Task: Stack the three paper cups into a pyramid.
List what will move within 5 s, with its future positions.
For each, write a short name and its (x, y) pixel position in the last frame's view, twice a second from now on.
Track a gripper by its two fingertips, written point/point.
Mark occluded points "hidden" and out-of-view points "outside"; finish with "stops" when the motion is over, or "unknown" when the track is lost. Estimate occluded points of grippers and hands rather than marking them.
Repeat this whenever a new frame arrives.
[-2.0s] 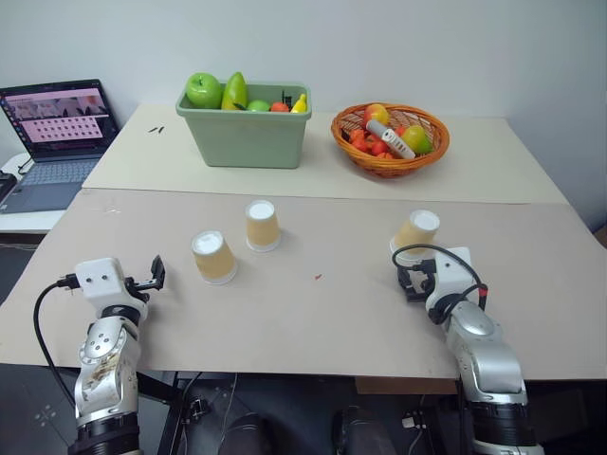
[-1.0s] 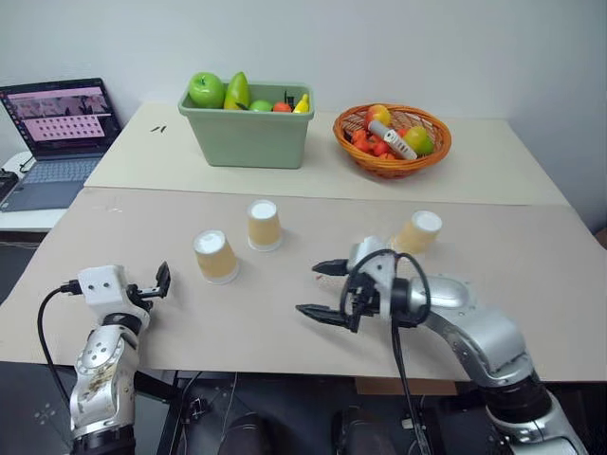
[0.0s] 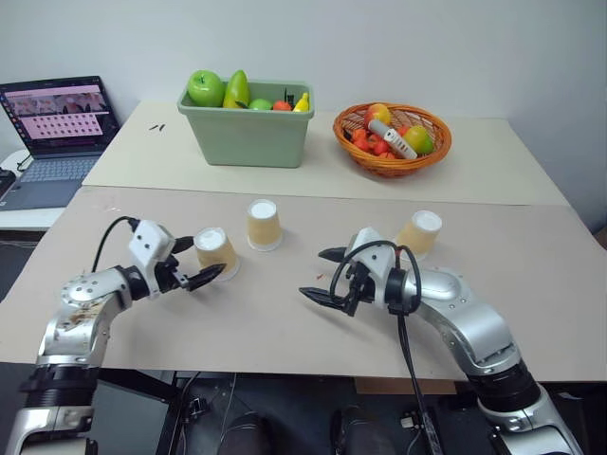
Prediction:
tan paper cup: (216, 253) (229, 258) (241, 251) (266, 238) (289, 259) (313, 280) stops
left gripper: (227, 264)/(200, 238) (245, 262)/(217, 233) (256, 250)/(231, 225) (282, 234)/(258, 209) (306, 257)/(288, 226) (331, 281)/(318, 244) (292, 253)/(272, 218) (254, 241)/(231, 216) (273, 226)/(254, 202) (278, 220)/(260, 198) (284, 221)/(268, 200)
right gripper: (299, 289)/(318, 254) (303, 286)/(323, 253) (303, 286)/(324, 253) (304, 285)/(325, 253) (320, 280)/(342, 249) (336, 275)/(359, 245) (348, 277)/(370, 247) (353, 276)/(375, 246) (364, 276)/(390, 246) stops

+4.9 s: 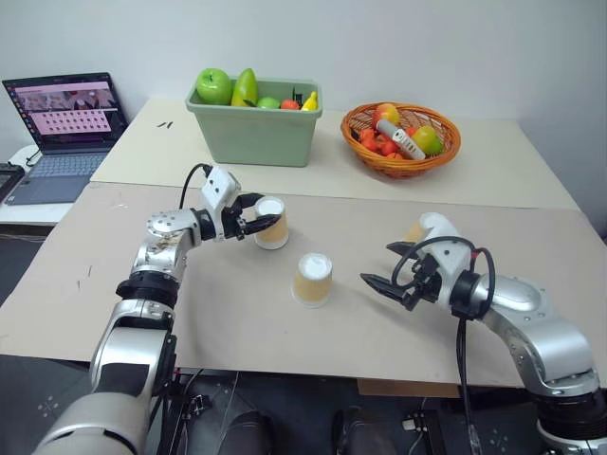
tan paper cup: (313, 280) (321, 283) (330, 287) stops
tan paper cup: (271, 223) (281, 249) (290, 276) (289, 278) stops
tan paper cup: (424, 238) (424, 238) (424, 238) (424, 238) (427, 238) (423, 238) (420, 235) (420, 233) (420, 232) (407, 210) (353, 227)
left gripper: (282, 215)/(266, 195) (291, 245)/(279, 221) (301, 275)/(293, 246) (302, 282)/(294, 246) (286, 265)/(275, 226) (285, 267)/(270, 226) (284, 266)/(267, 225) (284, 264)/(267, 224) (283, 264)/(265, 224) (281, 268)/(263, 228) (280, 269)/(262, 228)
right gripper: (360, 275)/(386, 246) (359, 275)/(385, 247) (358, 276)/(384, 248) (360, 276)/(386, 248) (381, 285)/(406, 257) (416, 259)/(445, 238) (410, 230)/(442, 214) (409, 223)/(440, 210) (407, 225)/(439, 212) (397, 201)/(430, 188) (342, 226)/(364, 197)

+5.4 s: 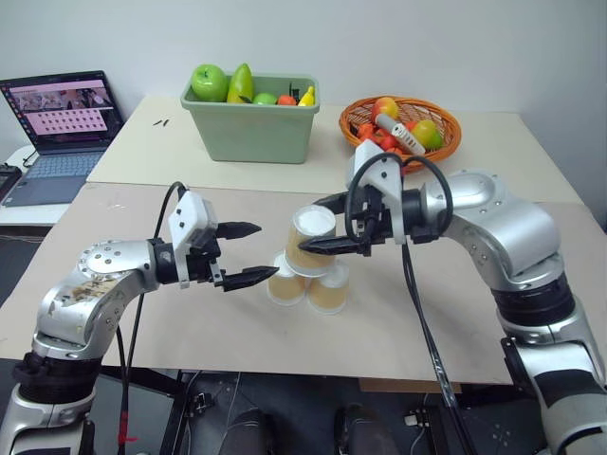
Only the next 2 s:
left gripper: (280, 269)/(262, 228) (279, 267)/(262, 227) (267, 260)/(245, 225) (206, 235)/(162, 228) (179, 225)/(127, 228)
right gripper: (298, 246)/(312, 204) (295, 249)/(307, 207) (306, 230)/(320, 189) (367, 223)/(405, 202) (396, 219)/(445, 209)

